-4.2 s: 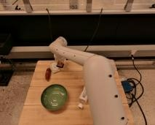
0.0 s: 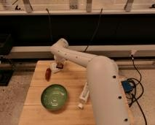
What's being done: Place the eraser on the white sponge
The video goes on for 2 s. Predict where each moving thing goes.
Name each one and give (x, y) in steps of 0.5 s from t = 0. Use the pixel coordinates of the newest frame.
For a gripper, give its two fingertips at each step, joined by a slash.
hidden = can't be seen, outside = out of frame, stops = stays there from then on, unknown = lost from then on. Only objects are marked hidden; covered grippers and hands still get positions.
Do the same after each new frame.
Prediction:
small dark eraser: (60, 66) (60, 66) (59, 67) (56, 68) (55, 69)
robot's right gripper: (62, 65)/(59, 65) (62, 66)/(59, 65) (59, 66)/(58, 66) (58, 68)/(54, 68) (60, 68)/(49, 68)

